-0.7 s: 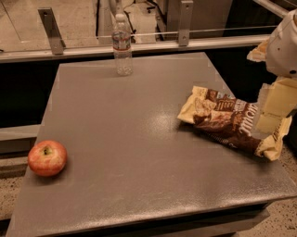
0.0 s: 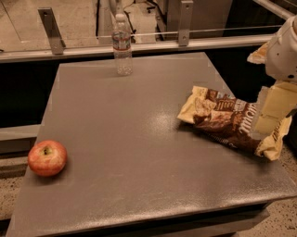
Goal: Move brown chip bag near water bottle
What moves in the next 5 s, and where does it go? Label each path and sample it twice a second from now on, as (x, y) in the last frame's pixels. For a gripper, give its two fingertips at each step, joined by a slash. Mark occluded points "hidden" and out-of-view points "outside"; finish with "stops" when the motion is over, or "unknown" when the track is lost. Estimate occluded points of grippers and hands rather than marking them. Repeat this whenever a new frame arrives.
brown chip bag: (234, 122) (234, 122) (234, 122) (234, 122) (234, 122) (235, 118) (238, 106) (241, 91) (237, 80) (227, 70) (213, 61)
white gripper with yellow fingers: (255, 137)/(249, 59) (250, 137)/(247, 65) (244, 136)/(245, 71) (240, 137)/(244, 78) (236, 136)/(241, 91) (234, 126)/(237, 103) (237, 110)/(239, 97) (243, 91)/(245, 82) (239, 79)/(241, 72) (229, 69)/(232, 62) (215, 60)/(218, 54)

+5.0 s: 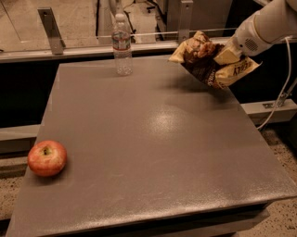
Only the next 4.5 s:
brown chip bag: (213, 61) (202, 57) (193, 56) (186, 57) (181, 58) (176, 59) (173, 60) (170, 60) (167, 59) (165, 58)
white gripper with yellow fingers: (215, 60)/(218, 54) (205, 56)/(207, 50) (196, 55)/(198, 49) (189, 56)/(190, 50) (183, 58)/(185, 52) (179, 60)/(181, 54) (175, 62)/(177, 55) (173, 66)/(175, 54) (172, 71)/(177, 48) (175, 73)/(182, 43)

